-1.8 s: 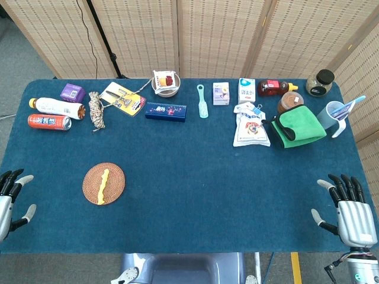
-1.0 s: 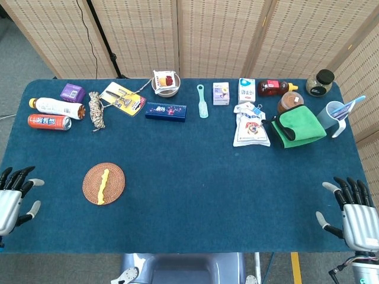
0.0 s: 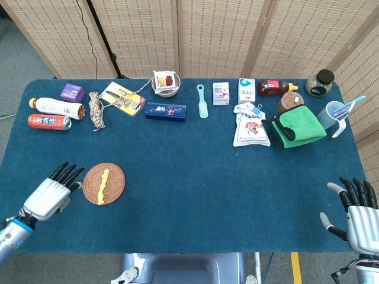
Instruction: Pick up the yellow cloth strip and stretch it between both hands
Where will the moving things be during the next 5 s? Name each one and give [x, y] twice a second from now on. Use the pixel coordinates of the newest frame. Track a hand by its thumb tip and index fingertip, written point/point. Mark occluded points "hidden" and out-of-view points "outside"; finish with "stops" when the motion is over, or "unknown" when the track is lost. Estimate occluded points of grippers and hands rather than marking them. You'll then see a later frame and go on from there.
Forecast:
yellow cloth strip: [103, 186] [103, 186] [103, 186] [103, 186] [103, 186] [102, 185] [95, 180] [85, 176] [93, 176] [103, 177] [105, 177]
left robot hand: [69, 199]/[81, 186] [81, 199]/[93, 189] [91, 200]/[104, 190] [94, 200]/[106, 188] [97, 199]/[105, 191] [97, 196]/[104, 190] [92, 191]/[98, 185] [85, 187]/[90, 179] [92, 185]/[96, 176] [102, 187]/[106, 176] [104, 189]/[112, 168]
right robot hand: [321, 213]/[327, 184] [323, 214]/[330, 185] [325, 214]/[333, 185] [326, 214]/[334, 185] [327, 214]/[334, 185] [327, 214]/[334, 185] [326, 214]/[333, 185] [325, 214]/[332, 186] [326, 215]/[333, 187] [328, 216]/[336, 187] [329, 216]/[336, 187]

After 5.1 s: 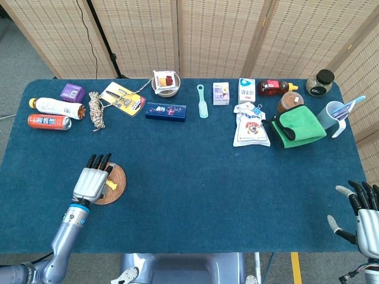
yellow cloth strip: [105, 177] [105, 177] [105, 177] [105, 177] [105, 177] [104, 177] [104, 177] [104, 177] [109, 174] [116, 171] [128, 172]
left robot hand: [104, 189]/[113, 166] [97, 182]/[107, 165] [91, 176]/[101, 162] [93, 171]/[101, 161] [94, 170]/[101, 162] [94, 170]/[99, 164] [92, 170]/[96, 166] [92, 170]/[96, 166] [96, 168]/[100, 163] [103, 162]/[108, 158] [117, 161]/[123, 156]
right robot hand: [329, 216]/[336, 187] [325, 215]/[332, 186] [323, 214]/[329, 186] [324, 214]/[330, 186] [324, 214]/[332, 186] [326, 215]/[333, 187] [326, 215]/[334, 187] [327, 216]/[334, 187] [319, 215]/[326, 186] [295, 212]/[297, 184] [257, 214]/[254, 190]

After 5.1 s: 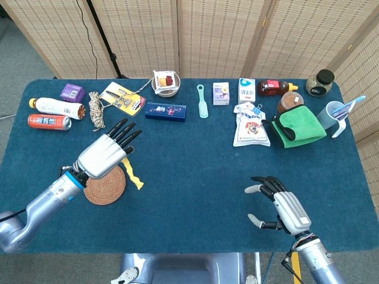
yellow cloth strip: [131, 172] [146, 178] [159, 182] [169, 186] [173, 188] [176, 188] [176, 188] [175, 189] [175, 189] [175, 188] [175, 185]
left robot hand: [121, 161]/[126, 156] [141, 166]/[145, 162] [154, 170]/[159, 165] [165, 174]/[170, 169] [169, 176]/[174, 171] [172, 177]/[176, 172] [173, 178]/[177, 173] [171, 179]/[176, 174] [171, 179]/[176, 174] [168, 177]/[173, 172] [164, 170]/[168, 166]
right robot hand: [249, 215]/[245, 191] [224, 213]/[220, 195] [205, 213]/[201, 198] [190, 209]/[186, 196] [184, 208]/[181, 197] [180, 207]/[178, 197] [178, 203]/[177, 200] [178, 203]/[177, 201] [179, 203]/[178, 202] [181, 203]/[179, 204] [187, 201]/[182, 204]

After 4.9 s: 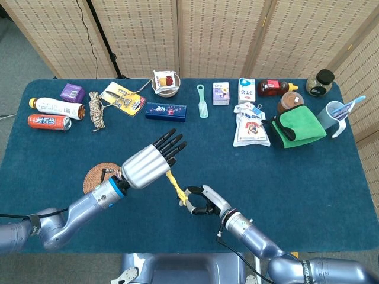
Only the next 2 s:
yellow cloth strip: [175, 185] [175, 183] [172, 179] [168, 172] [165, 167]
left robot hand: [165, 171]/[169, 166] [162, 167]/[166, 163] [154, 159]/[158, 155] [142, 147]/[146, 143] [134, 140]/[139, 135]
right robot hand: [186, 201]/[181, 204] [189, 199]/[184, 204] [191, 198]/[186, 204] [195, 196]/[190, 201] [198, 195]/[192, 201]

